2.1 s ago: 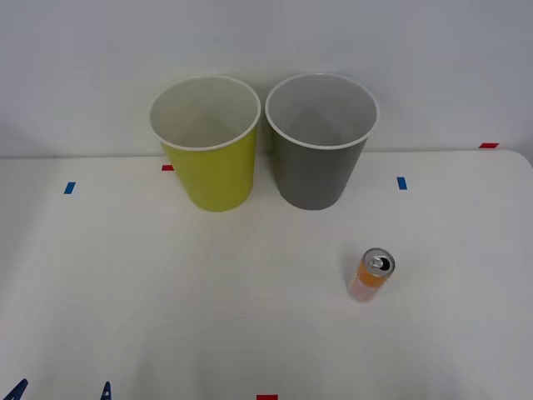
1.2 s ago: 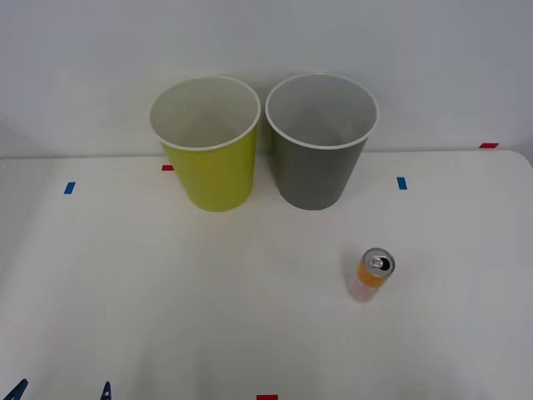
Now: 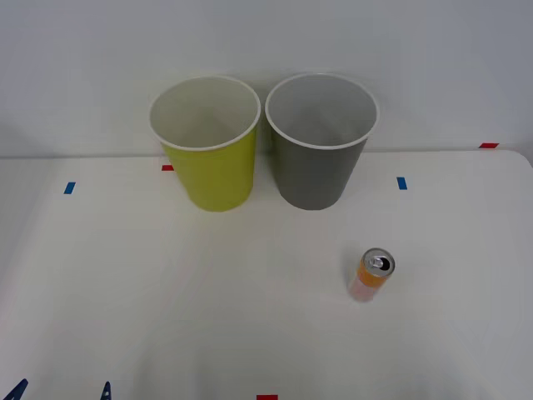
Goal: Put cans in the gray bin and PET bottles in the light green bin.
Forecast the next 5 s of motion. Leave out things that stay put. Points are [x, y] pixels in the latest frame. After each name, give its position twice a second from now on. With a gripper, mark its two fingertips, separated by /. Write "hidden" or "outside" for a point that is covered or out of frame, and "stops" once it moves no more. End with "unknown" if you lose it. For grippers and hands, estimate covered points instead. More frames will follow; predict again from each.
right gripper: outside outside outside outside outside outside outside outside [403, 382]/[481, 369] [360, 346]/[429, 332] [351, 313]/[417, 301]

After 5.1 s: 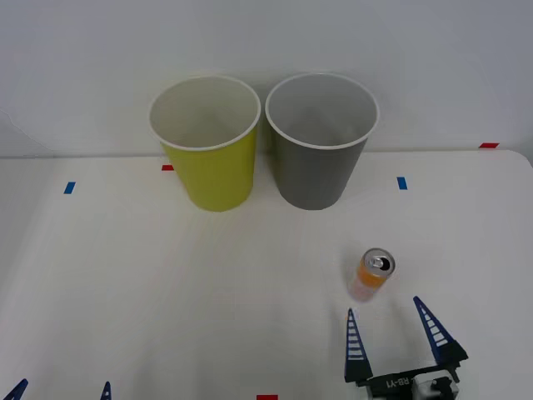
orange and pink can: [371, 275] [371, 275] [372, 275] [378, 273] [377, 267] [380, 240] [381, 204] [369, 159] [356, 114] [347, 79] [342, 57]
right gripper: [351, 309]/[416, 298] [349, 282]/[412, 272] [342, 264]/[403, 256] [358, 256]/[394, 256] [363, 251]/[388, 249] [365, 225]/[391, 224] [364, 189]/[393, 186] [350, 143]/[380, 140] [336, 96]/[367, 93] [326, 61]/[357, 58] [322, 40]/[351, 38]

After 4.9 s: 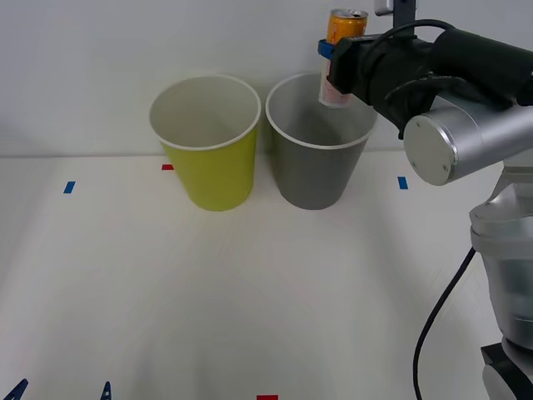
orange and pink can: [342, 57] [336, 55] [328, 58] [326, 64] hidden hidden hidden hidden hidden hidden hidden
right gripper: [322, 41]/[351, 38] [318, 39]/[346, 36] [308, 38]/[338, 34] [298, 35]/[340, 28] [291, 27]/[354, 17] [325, 33]/[394, 19] [357, 84]/[429, 68] [370, 126]/[442, 111] [376, 154]/[446, 139] [381, 182]/[449, 168] [390, 214]/[458, 200]

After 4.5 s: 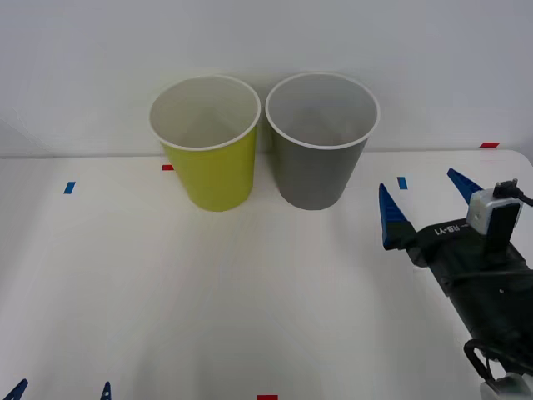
right gripper: [381, 184]/[450, 170] [390, 216]/[459, 202] [400, 247]/[467, 235] [409, 279]/[477, 267] [429, 313]/[497, 302] [449, 348]/[518, 337] [465, 373]/[531, 362] stops

